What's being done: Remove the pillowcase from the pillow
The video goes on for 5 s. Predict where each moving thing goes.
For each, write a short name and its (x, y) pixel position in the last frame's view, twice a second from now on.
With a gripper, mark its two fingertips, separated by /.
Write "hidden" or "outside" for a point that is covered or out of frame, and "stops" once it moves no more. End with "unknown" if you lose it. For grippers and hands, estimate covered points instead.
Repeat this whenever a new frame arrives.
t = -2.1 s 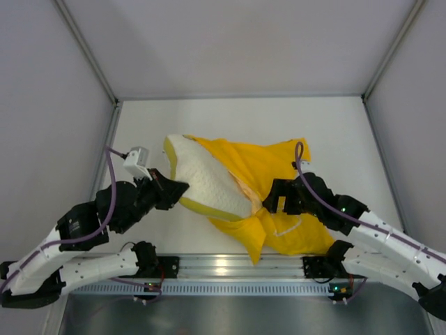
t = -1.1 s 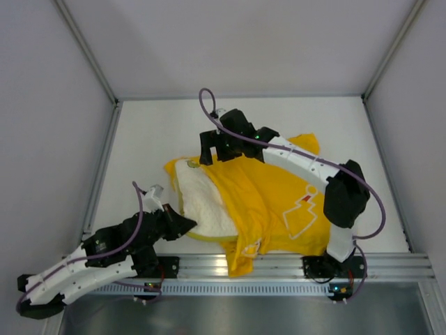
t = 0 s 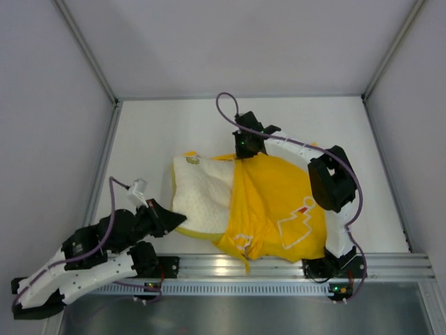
white pillow: (242, 201) (226, 204) (228, 207) (228, 207) (224, 204) (212, 206) (188, 212) (201, 208) (195, 196) (185, 186) (181, 186)
yellow pillowcase: (270, 206) (255, 216) (252, 217) (252, 217) (256, 216) (251, 215) (228, 222) (235, 214) (229, 200) (221, 178) (218, 181)
robot's left gripper: (184, 217)/(185, 217) (151, 213)/(152, 213) (162, 216)/(163, 216) (164, 218)/(165, 218) (160, 216)/(161, 216) (148, 213)/(148, 213) (123, 214)/(123, 213) (143, 215)/(143, 214) (155, 211)/(156, 211) (153, 210)/(154, 210) (143, 212)/(144, 212)
robot's right gripper: (237, 157)/(238, 157) (296, 145)/(297, 146) (244, 175)/(262, 176) (225, 213)/(235, 211) (244, 199)/(245, 199) (302, 174)/(302, 174) (278, 189)/(297, 192) (263, 217)/(279, 218) (238, 190)/(255, 193) (248, 162)/(267, 165) (273, 181)/(291, 188)

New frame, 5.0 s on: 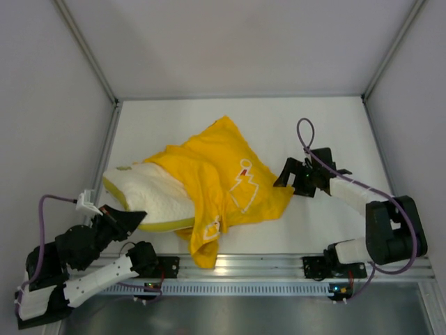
yellow pillowcase: (218, 181) (218, 181) (218, 181) (219, 181) (219, 182) (218, 184) (218, 184) (218, 184) (218, 184) (219, 183) (229, 181)
robot's right gripper: (275, 184)/(293, 192) (275, 191)/(292, 197) (281, 194)/(285, 196) (288, 186)/(288, 186) (317, 149)/(317, 149) (296, 163)/(309, 174) (289, 190)/(299, 204) (271, 190)/(276, 203) (271, 200)/(272, 203) (276, 192)/(276, 192) (295, 182)/(295, 182)

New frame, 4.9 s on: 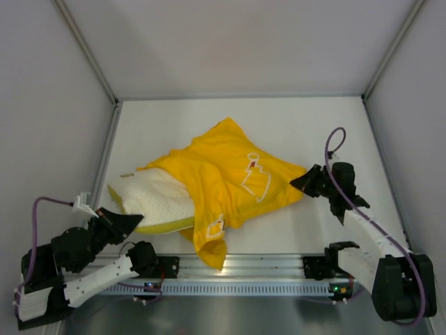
white pillow: (186, 188) (201, 193) (202, 190) (200, 186) (196, 181) (195, 178) (195, 193) (196, 204) (199, 204) (204, 204) (206, 203)
yellow pillowcase: (227, 181) (245, 184) (261, 165) (267, 152) (271, 137) (279, 126) (311, 134) (329, 138) (314, 156) (309, 165) (310, 163)
robot's left gripper: (140, 216)/(140, 216) (138, 216)/(138, 215) (134, 215)/(135, 214) (134, 215)/(134, 214) (132, 213)/(133, 213) (130, 212)/(130, 211) (128, 211)/(129, 211) (119, 211)/(120, 211) (123, 212)/(124, 212) (132, 215)/(132, 215) (133, 216)/(133, 216)
robot's right gripper: (292, 181)/(292, 181) (329, 157)/(329, 157) (346, 102)/(346, 102) (360, 63)/(360, 63) (374, 28)/(374, 29) (388, 17)/(388, 17) (440, 3)/(440, 3) (440, 4)/(441, 4) (349, 50)/(350, 50) (283, 135)/(300, 141) (263, 182)/(283, 186)

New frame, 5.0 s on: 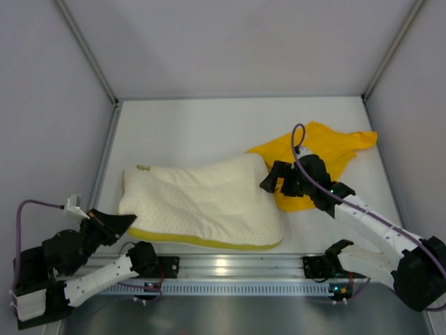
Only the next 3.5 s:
white pillow: (206, 203) (195, 209) (195, 200) (194, 181) (178, 162) (174, 163) (174, 163) (179, 156)
yellow pillowcase: (310, 163) (300, 166) (296, 169) (293, 171) (284, 174) stops
robot's left gripper: (133, 216)/(133, 216) (127, 215)/(128, 215) (132, 217)/(133, 217) (147, 223)/(147, 222) (168, 219)/(169, 219) (190, 214)/(191, 214) (199, 213)/(200, 213) (207, 211)/(225, 208)
robot's right gripper: (261, 185)/(281, 187) (245, 206)/(259, 205) (245, 195)/(246, 194) (225, 142)/(226, 141) (192, 116)/(193, 116) (187, 123)/(188, 123) (185, 117)/(189, 115) (211, 116)/(229, 113)

